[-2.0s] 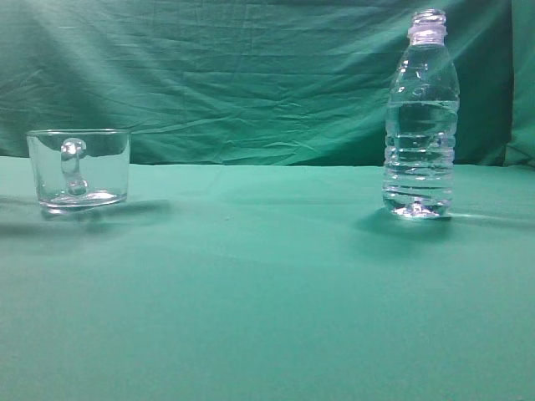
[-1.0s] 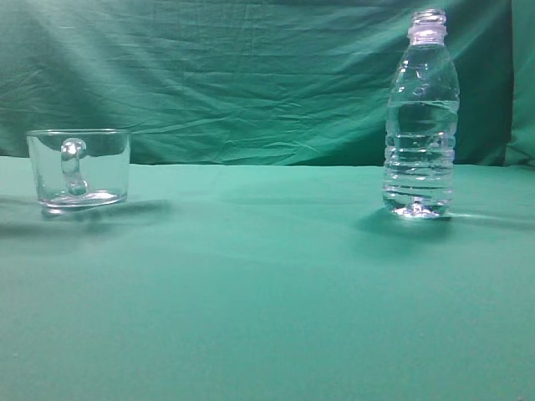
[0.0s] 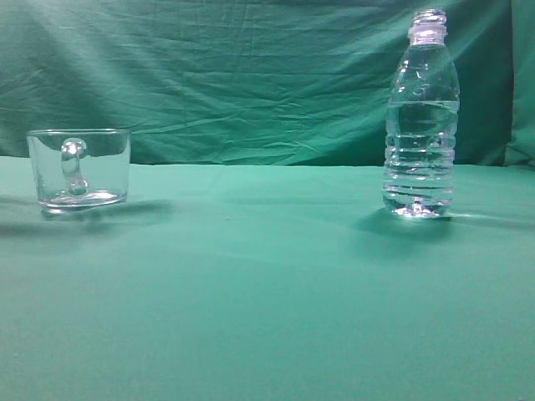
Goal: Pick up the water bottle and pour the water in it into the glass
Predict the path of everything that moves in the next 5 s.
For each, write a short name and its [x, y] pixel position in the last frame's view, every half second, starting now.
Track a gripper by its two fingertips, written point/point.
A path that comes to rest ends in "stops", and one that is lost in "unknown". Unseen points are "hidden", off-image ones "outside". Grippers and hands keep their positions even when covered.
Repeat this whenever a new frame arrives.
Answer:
clear plastic water bottle: [421, 120] [421, 120] [421, 120] [421, 120] [421, 120] [418, 120] [413, 120] [364, 105] [307, 86] [252, 85] [199, 108]
robot's right gripper: outside outside [445, 69]/[516, 78] [392, 114]/[458, 120] [382, 133]/[434, 136] [388, 129]/[430, 131] [391, 131]/[426, 131] [360, 113]/[390, 109] [299, 80]/[326, 74] [217, 101]/[241, 91] [188, 128]/[205, 111]

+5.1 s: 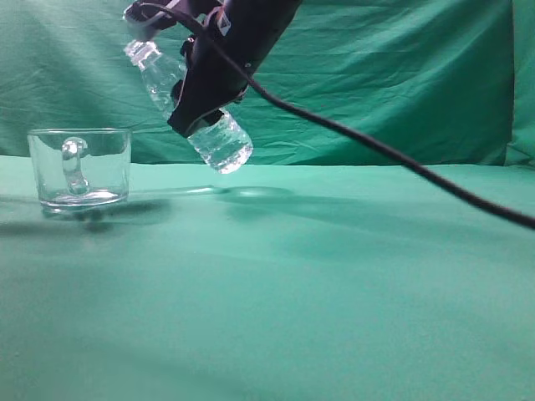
clear plastic water bottle: [191, 111] [154, 94] [147, 115] [147, 119] [150, 112] [156, 98] [162, 98] [167, 100] [171, 97] [208, 83] [293, 44]
robot's right gripper: [187, 127]/[202, 109] [154, 113]/[163, 90] [154, 138]/[156, 111] [156, 143]/[154, 115] [155, 132]/[151, 104] [158, 112]/[152, 84] [175, 117]/[166, 89] [177, 118]/[167, 90] [173, 117]/[172, 91] [201, 83]/[224, 73] [274, 47]/[304, 43]

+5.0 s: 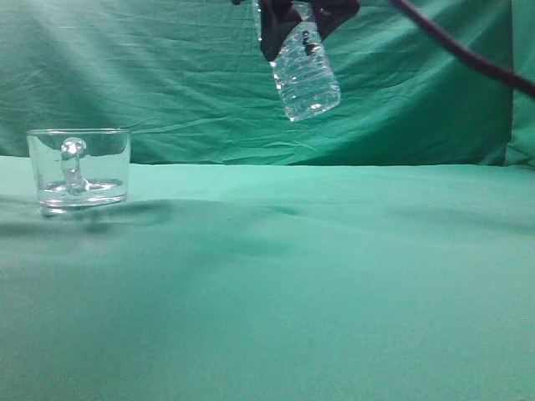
clear plastic water bottle: [293, 44] [411, 32] [446, 94] [408, 120] [415, 120] stops
robot's right gripper: [274, 47]/[304, 43] [400, 40]/[434, 45] [415, 115]/[442, 120] [383, 130]/[404, 129] [378, 123]/[416, 128] [383, 36]/[422, 46] outside outside stops

